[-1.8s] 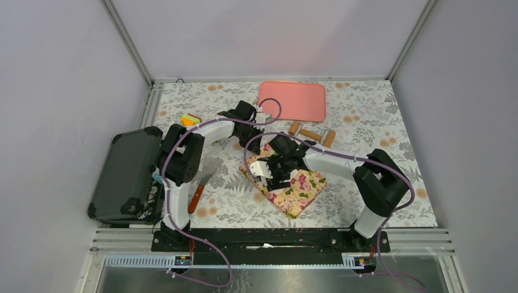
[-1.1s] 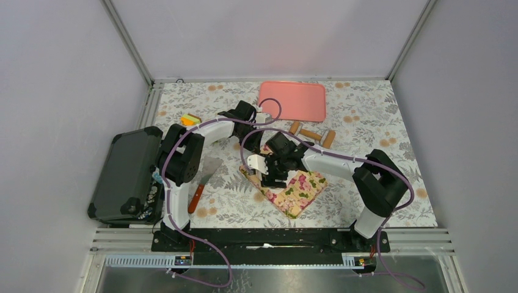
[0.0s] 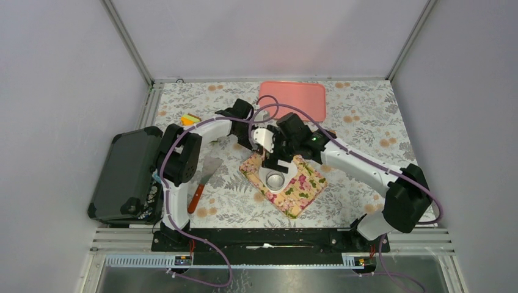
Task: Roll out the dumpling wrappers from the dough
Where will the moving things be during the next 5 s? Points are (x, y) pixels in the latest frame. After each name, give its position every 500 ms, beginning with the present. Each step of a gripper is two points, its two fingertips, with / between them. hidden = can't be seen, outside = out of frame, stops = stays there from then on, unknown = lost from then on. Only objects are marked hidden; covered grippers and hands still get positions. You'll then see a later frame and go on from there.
metal scraper with wooden handle: (203, 185) (203, 185) (205, 182) (207, 179) (217, 157) (229, 94) (231, 101) (240, 102) (250, 103) (255, 128) (257, 162)
robot's left gripper: (254, 149)/(262, 153) (213, 133)/(231, 143) (189, 179)/(207, 189) (198, 189)/(201, 191) (212, 162)/(215, 164) (233, 101)/(237, 101) (235, 110)/(238, 108) (230, 115)/(238, 108) (219, 102)/(234, 114) (214, 117)/(225, 142) (242, 142)/(243, 168)
robot's right gripper: (273, 167)/(276, 143) (296, 165)/(305, 141) (296, 172)/(304, 148) (296, 173)/(305, 148) (291, 155)/(304, 133) (272, 126)/(284, 109) (239, 143)/(250, 126) (243, 131)/(245, 129) (267, 124)/(269, 121) (282, 160)/(282, 157) (281, 175)/(281, 173)

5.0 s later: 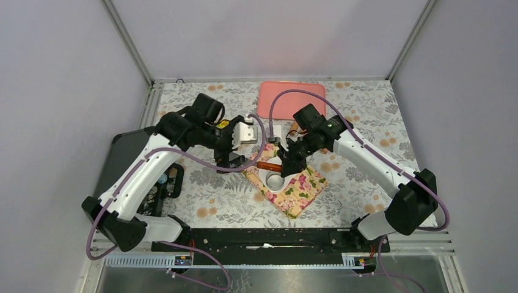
metal scraper with wooden handle: (257, 164) (259, 146) (260, 129) (270, 126) (277, 130) (287, 138) (302, 150) (316, 161) (313, 163) (310, 164) (309, 165)
robot's left gripper: (242, 144)/(243, 170) (238, 164)/(238, 165) (238, 138)/(238, 138) (253, 142)/(253, 143) (258, 146)/(258, 146) (261, 148)/(261, 148) (251, 128)/(257, 143) (231, 130)/(248, 138) (242, 143)/(256, 152) (246, 151)/(255, 156) (251, 154)/(255, 156)
robot's right gripper: (281, 175)/(281, 173) (284, 173)/(284, 169) (291, 136)/(302, 114) (283, 142)/(285, 126) (283, 137)/(284, 122) (284, 126)/(284, 124) (284, 119)/(286, 117) (310, 158)/(311, 155) (299, 173)/(300, 170) (295, 168)/(296, 165) (295, 170)/(296, 167)

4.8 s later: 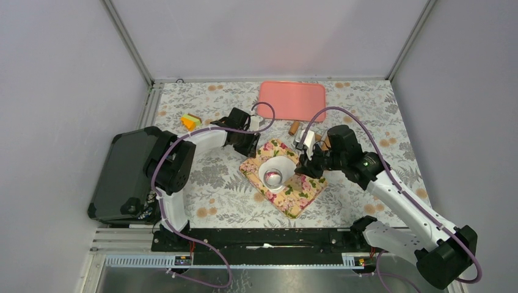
robot's left gripper: (251, 154)/(255, 156) (247, 151)/(261, 158) (252, 151)/(263, 160) (255, 160)/(265, 169) (256, 164)/(266, 174) (249, 156)/(261, 166) (244, 148)/(256, 157) (244, 150)/(256, 159) (244, 151)/(257, 159) (245, 152)/(256, 159) (247, 156)/(255, 161)

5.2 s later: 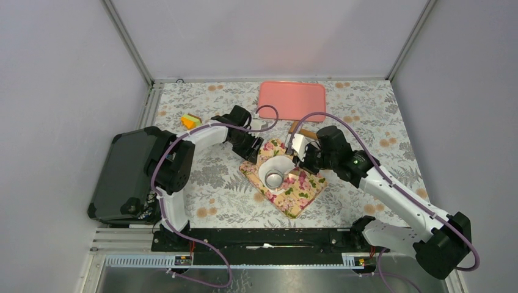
metal scraper with wooden handle: (300, 163) (291, 156) (283, 151) (280, 146) (278, 141) (278, 136) (279, 134) (279, 134) (278, 131) (276, 127) (280, 109)
white dough sheet: (276, 174) (273, 172) (270, 169) (269, 166) (268, 163) (268, 161) (267, 160) (264, 160) (261, 155) (257, 149) (260, 128)
robot's left gripper: (248, 157)/(256, 162) (250, 160)/(254, 163) (251, 162)/(252, 162) (252, 162)/(255, 164) (251, 159)/(256, 162) (255, 150)/(260, 154) (254, 149)/(260, 153) (245, 145)/(252, 150) (237, 141)/(245, 146) (231, 140)/(238, 145) (231, 140)/(238, 146)
robot's right gripper: (296, 165)/(297, 161) (288, 157)/(289, 153) (279, 147)/(281, 144) (271, 142)/(273, 139) (272, 136)/(274, 133) (275, 124)/(277, 122) (280, 124)/(282, 124) (282, 125)/(284, 126) (284, 127)/(285, 128) (283, 122)/(284, 124) (287, 101)/(287, 103)

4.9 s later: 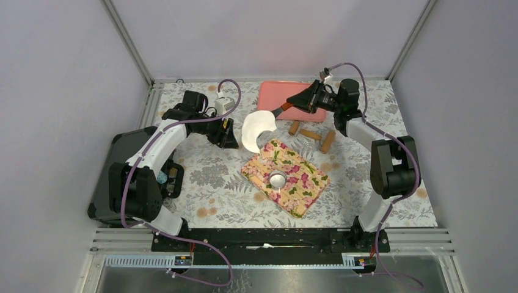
metal scraper with wooden handle: (278, 111) (292, 95) (295, 111) (298, 115) (306, 120) (321, 126) (331, 133) (336, 133) (337, 134) (334, 134) (331, 135)
metal ring cutter: (278, 179) (278, 179) (278, 179) (278, 179) (278, 179) (278, 179) (278, 179) (278, 179) (276, 178) (263, 155) (245, 143)
white dough sheet: (258, 130) (271, 109) (274, 128) (275, 134) (276, 140) stops
robot's left gripper: (231, 140)/(238, 146) (231, 140)/(238, 146) (232, 141)/(239, 146) (233, 142)/(239, 147) (233, 143)/(239, 148) (235, 145)/(243, 152) (258, 155)/(267, 164) (267, 165)/(275, 174) (272, 173)/(272, 174) (264, 152)/(264, 152) (235, 138)/(235, 138)
robot's right gripper: (287, 100)/(288, 101) (301, 85)/(302, 87) (301, 102)/(302, 103) (301, 112)/(302, 113) (306, 110)/(309, 110) (325, 112)/(328, 112) (339, 123)/(342, 123) (343, 124)/(346, 124) (344, 123)/(347, 123) (343, 124)/(346, 124) (337, 126)/(339, 126)

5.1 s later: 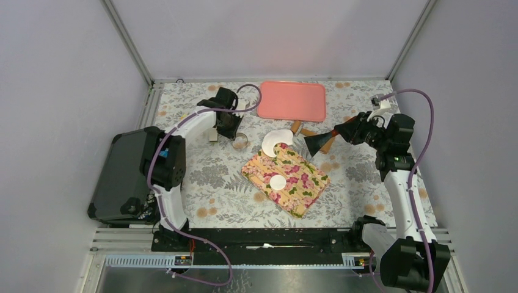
metal scraper with wooden handle: (330, 135) (320, 144) (314, 145) (308, 150) (302, 156) (300, 157) (298, 158) (293, 158) (289, 159) (292, 163) (294, 166)
small round dough wrapper: (278, 182) (278, 182) (278, 182) (278, 182) (278, 182) (276, 183) (274, 184) (272, 185) (271, 186) (269, 190) (268, 193)
robot's left gripper: (234, 139)/(235, 139) (227, 135)/(244, 142) (232, 147)/(247, 159) (238, 161)/(251, 173) (239, 158)/(251, 166) stops
robot's right gripper: (336, 126)/(339, 125) (326, 133)/(327, 133) (320, 133)/(321, 133) (307, 138)/(308, 138) (306, 143)/(307, 143) (305, 145)/(306, 145) (304, 146)/(305, 146) (298, 146)/(299, 146) (295, 143)/(296, 143) (298, 155)/(299, 155) (298, 151)/(299, 152)

